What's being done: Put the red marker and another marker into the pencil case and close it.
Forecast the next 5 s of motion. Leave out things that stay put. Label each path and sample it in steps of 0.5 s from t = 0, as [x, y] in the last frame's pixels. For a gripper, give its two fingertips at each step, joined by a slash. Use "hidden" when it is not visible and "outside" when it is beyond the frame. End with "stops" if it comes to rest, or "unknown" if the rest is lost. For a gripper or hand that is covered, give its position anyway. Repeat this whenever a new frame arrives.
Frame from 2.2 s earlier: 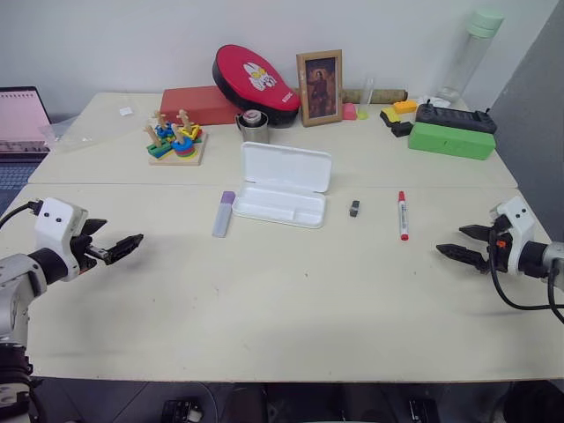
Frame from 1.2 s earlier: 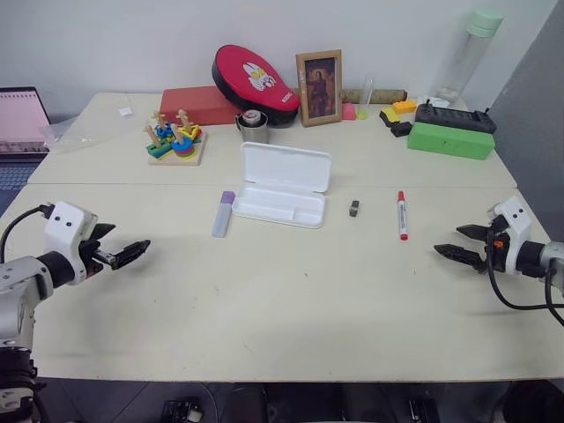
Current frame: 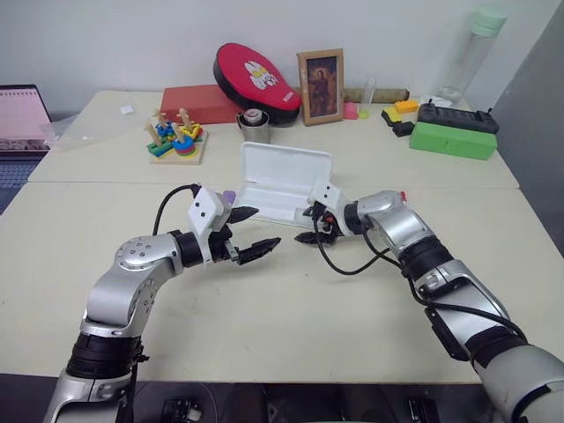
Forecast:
white plastic pencil case: [283, 185] [291, 185] [290, 210] [287, 235] stops
red and white marker: [403, 216] [403, 216] [403, 216] [403, 216] [403, 216] [403, 216] [403, 214] [360, 196] [288, 201] [278, 244] [281, 249]
left gripper: [281, 238]/[259, 210] [283, 236]/[259, 207] [279, 247]/[256, 218] [277, 258]/[256, 228] [299, 255]/[278, 222] [362, 250]/[342, 213] [382, 237]/[360, 200] [340, 242]/[316, 208] [266, 261]/[239, 234] [243, 266]/[213, 243] [234, 244]/[202, 229]
right gripper: [293, 239]/[301, 214] [299, 231]/[303, 221] [306, 254]/[309, 247] [312, 280]/[314, 266] [330, 266]/[336, 234] [391, 215]/[419, 203] [391, 228]/[410, 221] [363, 212]/[372, 205] [300, 213]/[303, 202] [287, 249]/[287, 233] [283, 238]/[285, 204]

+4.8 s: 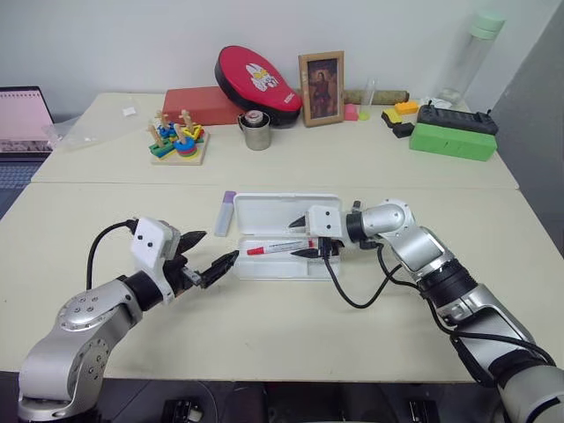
translucent marker with purple cap: [224, 214] [224, 214] [224, 214] [224, 214] [205, 122] [278, 260] [273, 269] [271, 268] stops
left gripper: [239, 251]/[207, 233] [227, 234]/[195, 224] [235, 229]/[206, 221] [229, 226]/[214, 221] [212, 140]/[196, 135] [271, 275]/[264, 255] [264, 281]/[261, 262] [262, 278]/[260, 259] [264, 288]/[264, 253] [301, 206]/[283, 172] [305, 197]/[285, 164]
right gripper: [290, 253]/[288, 226] [272, 216]/[281, 170] [276, 205]/[287, 160] [276, 201]/[289, 155] [307, 189]/[316, 140] [330, 243]/[335, 195] [329, 249]/[337, 202] [326, 255]/[335, 208] [325, 251]/[335, 205] [362, 190]/[395, 175] [365, 189]/[389, 178]

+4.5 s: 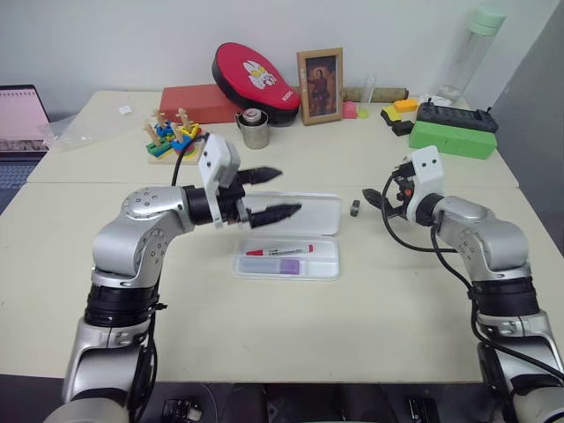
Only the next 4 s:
white plastic pencil case: [287, 236] [287, 236] [287, 236] [287, 236] [285, 235] [283, 235] [281, 235] [282, 240] [281, 250]
small dark gray eraser: [354, 209] [361, 201] [368, 193] [380, 161] [354, 201] [329, 241] [314, 264] [315, 262] [316, 258]
left gripper: [301, 206]/[283, 172] [305, 197]/[285, 164] [310, 189]/[287, 157] [308, 190]/[284, 158] [297, 218]/[277, 183] [287, 246]/[270, 209] [272, 252]/[253, 217] [250, 239]/[224, 207] [238, 234]/[208, 203]
right gripper: [362, 190]/[395, 175] [365, 189]/[389, 178] [367, 187]/[383, 180] [375, 161]/[382, 156] [347, 199]/[355, 183] [319, 237]/[328, 211] [293, 232]/[305, 201] [288, 214]/[295, 199] [285, 219]/[289, 213]

